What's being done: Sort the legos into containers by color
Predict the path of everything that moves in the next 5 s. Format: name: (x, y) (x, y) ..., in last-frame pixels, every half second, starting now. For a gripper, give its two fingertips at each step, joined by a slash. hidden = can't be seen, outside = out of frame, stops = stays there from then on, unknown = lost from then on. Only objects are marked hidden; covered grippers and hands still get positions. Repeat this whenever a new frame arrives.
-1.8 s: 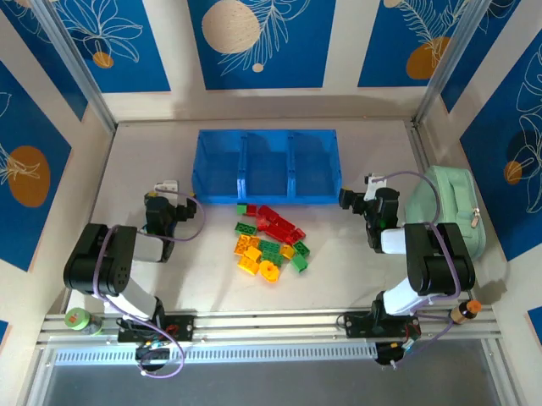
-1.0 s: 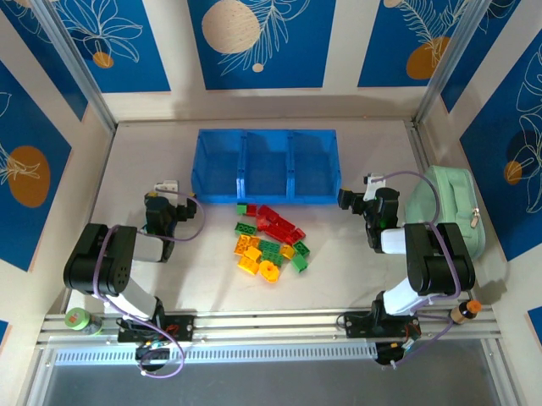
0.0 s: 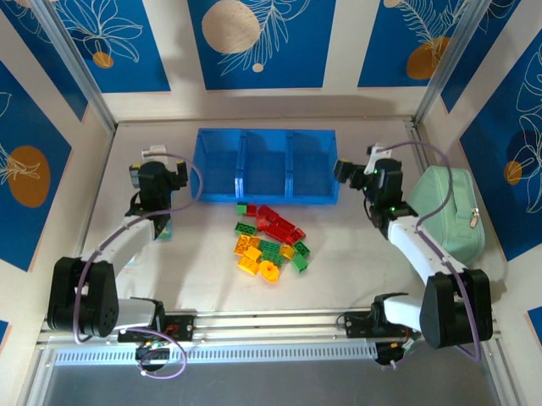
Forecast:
robot's left gripper: (143, 166)/(176, 163) (162, 182)/(191, 179) (174, 177)/(199, 174) (177, 169)/(200, 165) (188, 170)/(202, 168) (196, 180)/(204, 178) (202, 180)/(207, 179) (202, 176)/(208, 175) (195, 168)/(216, 165) (205, 201)/(227, 201) (208, 222)/(230, 225)
robot's right gripper: (344, 163)/(373, 166) (327, 180)/(351, 185) (333, 185)/(351, 189) (334, 181)/(351, 184) (335, 180)/(345, 182) (337, 178)/(341, 179) (343, 178)/(346, 178) (343, 176)/(346, 177) (333, 174)/(351, 177) (294, 208)/(313, 203) (283, 249)/(300, 240)

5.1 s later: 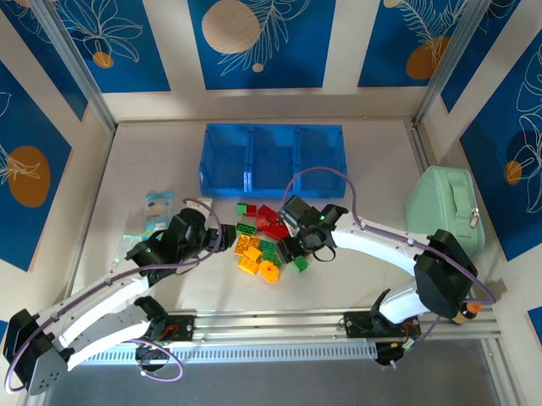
small green brick: (299, 263) (299, 263) hidden hidden hidden (272, 182) stops
robot's left gripper: (210, 226)/(231, 228) (212, 234)/(235, 237) (210, 237)/(232, 240) (206, 240)/(228, 243) (209, 245)/(230, 249) (215, 253)/(236, 258) (237, 261)/(259, 269) (254, 268)/(278, 272) (258, 268)/(279, 269) stops
robot's right gripper: (286, 253)/(304, 245) (295, 265)/(313, 258) (298, 268)/(309, 264) (286, 251)/(295, 247) (269, 180)/(277, 178) (268, 173)/(279, 170) (267, 175)/(287, 169) (295, 180)/(319, 178) (306, 183)/(330, 184) (311, 187)/(335, 189) (314, 189)/(337, 191)

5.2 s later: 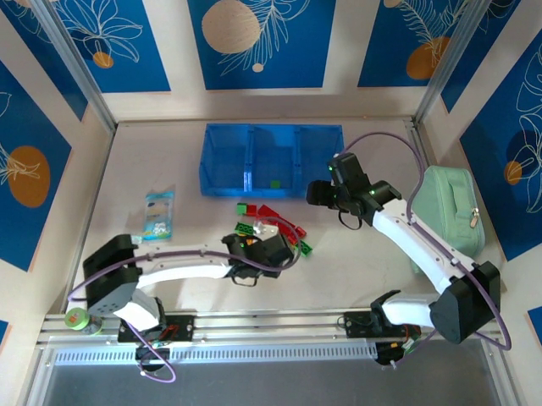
robot's left gripper: (259, 259)/(274, 262) (226, 198)/(241, 197) (220, 172)/(233, 170) (218, 169)/(238, 166) (207, 166)/(229, 163) (207, 212)/(229, 210) (202, 228)/(224, 226) (202, 227)/(224, 226) (198, 226)/(221, 225) (195, 231)/(217, 230) (195, 233)/(217, 232)
robot's right gripper: (315, 193)/(338, 195) (311, 212)/(333, 214) (301, 222)/(323, 222) (296, 232)/(319, 229) (292, 234)/(314, 230) (302, 240)/(320, 237) (302, 254)/(318, 251) (308, 255)/(318, 253) (304, 247)/(320, 244) (301, 238)/(318, 234) (300, 245)/(317, 242)

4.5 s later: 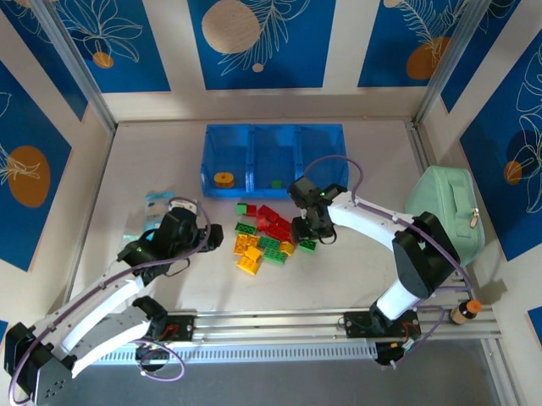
green rectangular brick: (307, 244) (306, 244) (304, 245) (302, 247) (302, 247) (302, 248) hidden (290, 178) hidden hidden hidden
robot's left gripper: (195, 231)/(218, 230) (195, 233)/(217, 232) (194, 233)/(217, 232) (196, 231)/(218, 230) (195, 231)/(218, 230) (192, 232)/(215, 231) (189, 235)/(212, 233) (205, 223)/(228, 223) (205, 214)/(227, 212) (206, 232)/(229, 232) (209, 233)/(231, 231)
robot's right gripper: (300, 238)/(318, 234) (300, 245)/(317, 242) (302, 244)/(313, 242) (308, 245)/(315, 244) (303, 244)/(321, 242) (299, 251)/(315, 246) (303, 246)/(311, 244) (286, 170)/(294, 169) (264, 147)/(281, 146) (264, 171)/(286, 168) (293, 222)/(313, 220)

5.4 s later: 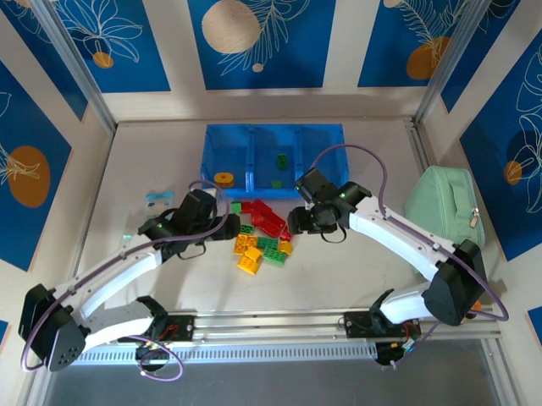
red curved brick: (288, 232) (288, 232) (288, 232) (291, 232) (298, 220) (305, 185) (318, 174) (324, 168) hidden hidden hidden
robot's left gripper: (213, 226)/(236, 224) (223, 229)/(245, 228) (220, 237)/(241, 235) (214, 235)/(236, 233) (212, 235)/(233, 233) (213, 235)/(235, 234) (216, 235)/(238, 234) (216, 222)/(240, 221) (224, 234)/(244, 233) (229, 240)/(244, 240) (225, 246)/(236, 244)
robot's right gripper: (296, 226)/(315, 225) (292, 223)/(309, 223) (285, 230)/(304, 228) (285, 231)/(301, 229) (295, 233)/(303, 233) (301, 186)/(310, 186) (314, 174)/(322, 174) (311, 158)/(331, 159) (311, 184)/(332, 185) (309, 203)/(328, 204) (310, 204)/(329, 205)

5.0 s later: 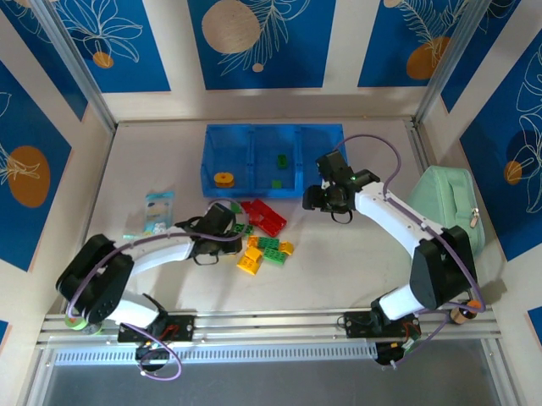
red rectangular brick: (276, 220) (276, 220) (276, 220) (276, 220) (276, 220) (276, 220) (280, 222) (290, 226) (299, 230) (309, 215) (318, 188)
yellow rectangular brick: (231, 245) (225, 249) hidden hidden hidden hidden (237, 180) stops
robot's left gripper: (225, 246)/(237, 244) (218, 248)/(231, 247) (222, 225)/(231, 224) (222, 181)/(230, 180) (223, 172)/(242, 171) (207, 194)/(227, 192) (193, 218)/(213, 214) (192, 221)/(212, 218) (192, 221)/(213, 218) (192, 222)/(212, 219) (196, 224)/(216, 222)
robot's right gripper: (310, 204)/(329, 205) (311, 205)/(330, 207) (312, 203)/(331, 205) (311, 210)/(330, 211) (300, 218)/(320, 217) (283, 220)/(303, 216) (277, 216)/(294, 213) (291, 222)/(306, 219) (297, 229)/(315, 226) (304, 234)/(314, 232) (315, 188)/(324, 188)

